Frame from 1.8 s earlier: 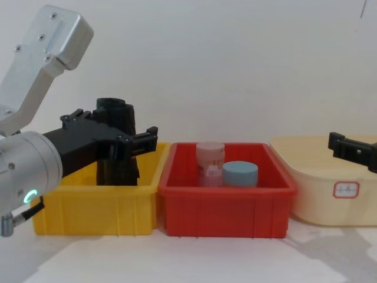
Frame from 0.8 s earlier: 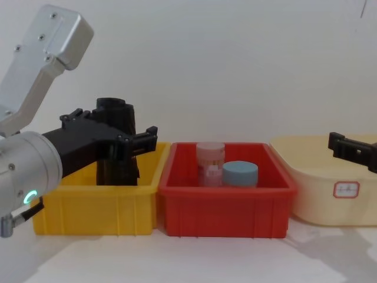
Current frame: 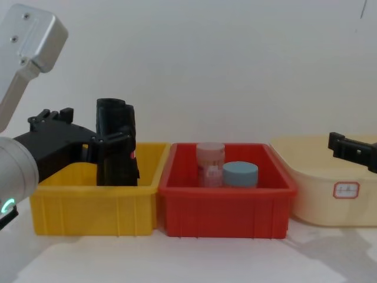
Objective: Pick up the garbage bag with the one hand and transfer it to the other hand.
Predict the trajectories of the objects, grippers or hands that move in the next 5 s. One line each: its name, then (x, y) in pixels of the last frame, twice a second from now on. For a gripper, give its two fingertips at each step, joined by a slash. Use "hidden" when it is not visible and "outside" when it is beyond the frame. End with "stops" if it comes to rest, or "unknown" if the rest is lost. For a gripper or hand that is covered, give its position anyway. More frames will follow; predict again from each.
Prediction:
black garbage bag roll: (120, 159) (120, 159) (120, 159) (120, 159) (119, 150) (125, 114) (162, 75) (227, 65) (299, 71) (339, 79) (351, 83)
robot's left gripper: (77, 113)/(129, 131) (74, 121)/(125, 135) (92, 119)/(140, 130) (107, 120)/(147, 128) (113, 116)/(136, 120) (115, 67)/(134, 71) (159, 27)/(177, 31) (232, 19)/(250, 23) (309, 24)/(328, 28) (351, 29)/(371, 32) (359, 32)/outside

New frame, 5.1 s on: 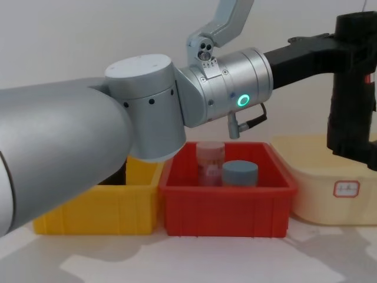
black garbage bag roll: (353, 83) (354, 83) (355, 84) (357, 83) (364, 79) (371, 75) (376, 73) hidden hidden hidden hidden
robot's left gripper: (360, 32)/outside (362, 33)/outside (363, 33)/outside (363, 34)/outside (363, 33)/outside (352, 32)/outside (348, 31)/outside (348, 31)/outside (347, 32)/outside (320, 26)/(376, 34) (272, 13)/(330, 23)
robot's right gripper: (330, 132)/outside (327, 124)/outside (317, 117)/(372, 98) (318, 110)/(367, 95) (333, 104)/(364, 96) (337, 100)/(368, 92) (357, 92)/outside outside outside outside (358, 55)/outside

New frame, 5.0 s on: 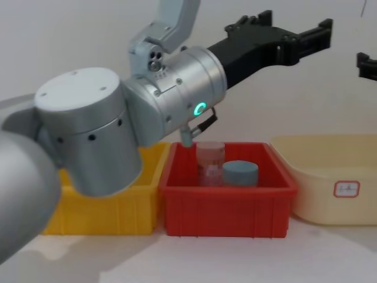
robot's left gripper: (272, 13)/(330, 23) (216, 13)/(277, 25) (175, 23)/(237, 35) (162, 25)/(226, 38) (159, 26)/(223, 38) stops
robot's right gripper: (358, 55)/outside (306, 66)/(355, 49) (253, 85)/(299, 70) (219, 125)/(263, 108) (221, 134)/(263, 118) (219, 144)/(259, 128) (211, 161)/(248, 142) (211, 165)/(247, 147) (211, 169)/(247, 152) (212, 170)/(248, 155) (213, 164)/(249, 150)

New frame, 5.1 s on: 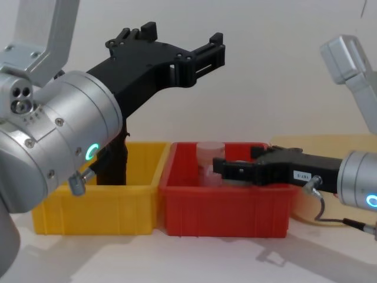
toothpick jar with blue lid: (240, 189) (240, 189) (240, 189) (240, 189) (239, 189) (240, 174) (249, 135) (298, 94) (339, 110) (349, 141) (353, 173)
robot's right gripper: (213, 161)/(249, 148) (215, 157)/(251, 145) (220, 162)/(255, 149) (219, 167)/(254, 153) (217, 172)/(250, 159) (222, 162)/(246, 155) (236, 110)/(260, 108) (294, 55)/(319, 55) (334, 79)/(360, 75) (333, 130)/(359, 121) (333, 131)/(370, 119)

